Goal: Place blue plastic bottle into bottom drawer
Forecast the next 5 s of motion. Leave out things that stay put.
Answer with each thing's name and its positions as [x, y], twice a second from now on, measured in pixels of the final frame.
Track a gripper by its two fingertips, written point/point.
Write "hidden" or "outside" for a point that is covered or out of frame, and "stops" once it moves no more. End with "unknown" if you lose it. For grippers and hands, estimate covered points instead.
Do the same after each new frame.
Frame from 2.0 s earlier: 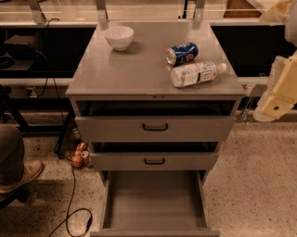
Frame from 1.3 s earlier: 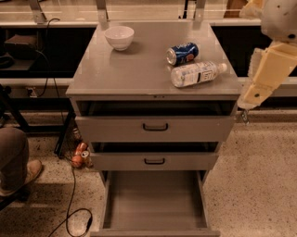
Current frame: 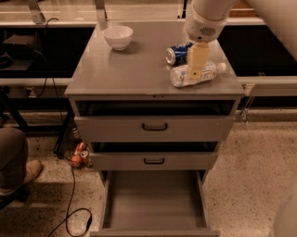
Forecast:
clear plastic bottle with blue and white label: [197, 74] [197, 74] [197, 74] [197, 74] [197, 74] [199, 76] [200, 76] [195, 81] [190, 85] [194, 108] [195, 137]
robot gripper with yellow fingers: [192, 82]/[190, 60] [194, 87]/[194, 64] [203, 95]/[203, 71] [203, 97]/[203, 71] [204, 96]/[203, 69] [202, 90]/[202, 72] [202, 87]/[202, 72] [198, 92]/[198, 77] [194, 97]/[194, 81] [197, 121]/[196, 104] [197, 151]/[197, 133]

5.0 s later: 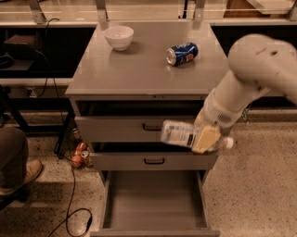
clear plastic bottle with blue and white label: [195, 137] [186, 167] [182, 176] [183, 190] [182, 197] [180, 201] [178, 203] [174, 205] [172, 203] [170, 201] [168, 199]
robot gripper with yellow fingers: [197, 151]/[197, 133] [187, 180]/[188, 163] [183, 189]/[185, 174] [183, 201]/[187, 187] [181, 208]/[186, 195] [178, 212]/[184, 200] [175, 213]/[182, 202] [172, 213]/[178, 203] [169, 211]/[175, 202] [168, 208]/[173, 199] [166, 206]/[171, 197]

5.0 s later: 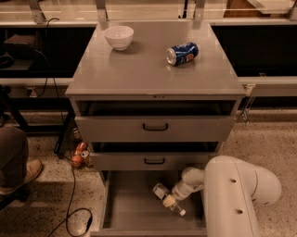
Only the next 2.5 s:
clear plastic bottle with blue and white label: [168, 199] [173, 200] [177, 203] [181, 207] [183, 211] [183, 211]
robot gripper with yellow fingers: [166, 206]/[171, 197] [170, 207]/[176, 198] [173, 209]/[179, 200] [176, 212]/[183, 202] [175, 216]/[187, 201] [183, 213]/[193, 200]

